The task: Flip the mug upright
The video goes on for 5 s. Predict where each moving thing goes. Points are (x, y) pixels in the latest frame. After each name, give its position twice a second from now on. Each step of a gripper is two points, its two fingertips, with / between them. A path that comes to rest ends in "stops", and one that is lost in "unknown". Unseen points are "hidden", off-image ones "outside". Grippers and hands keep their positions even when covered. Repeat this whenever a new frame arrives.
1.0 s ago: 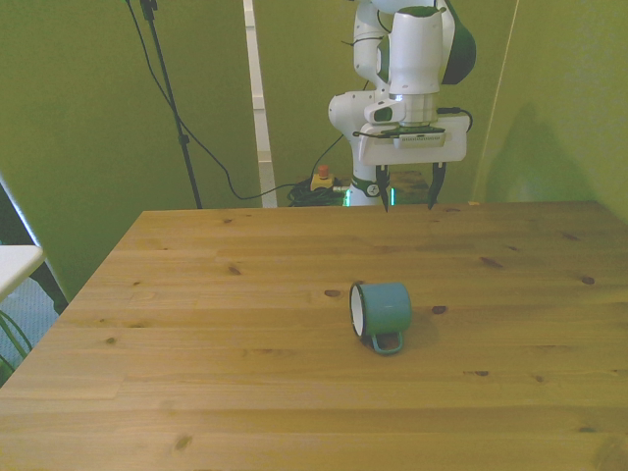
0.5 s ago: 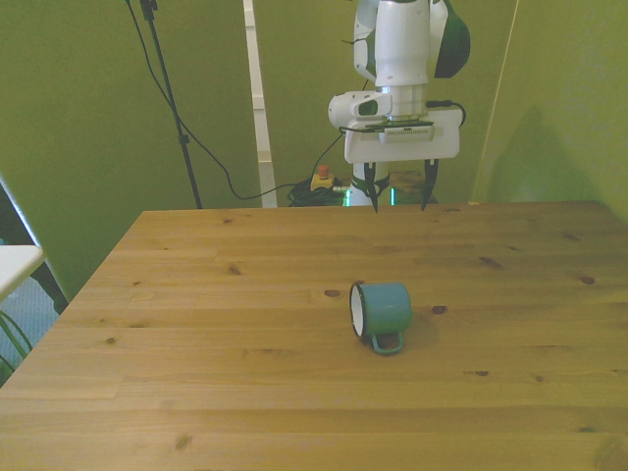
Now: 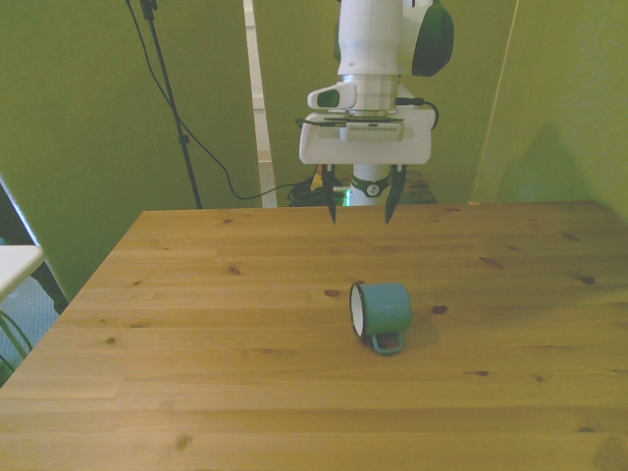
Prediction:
gripper: (340, 215)/(388, 215) (328, 243)/(379, 241) (324, 273)/(373, 257) (349, 293)/(392, 265) (345, 296)/(387, 266) (344, 287)/(380, 250) (358, 294)/(385, 252) (364, 298)/(383, 253) (384, 305)/(402, 259) (386, 303)/(403, 257) (387, 299)/(402, 259)

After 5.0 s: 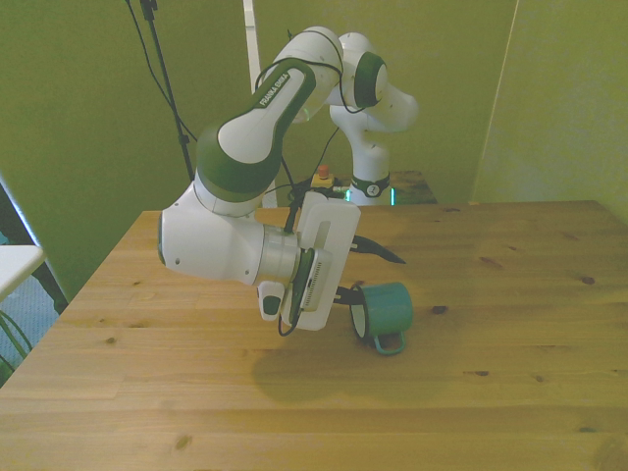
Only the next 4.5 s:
teal enamel mug: (383, 313) (389, 303) (396, 293) (400, 279) (403, 261) (405, 242) (392, 260) (381, 274) (374, 284) (370, 287)
gripper: (387, 299)/(402, 259) (390, 287)/(396, 270) (394, 277)/(394, 276) (401, 234)/(401, 234) (409, 211)/(409, 211) (411, 216)/(411, 216) (404, 238)/(404, 238) (395, 250)/(395, 250) (390, 261)/(390, 261) (385, 266)/(385, 266)

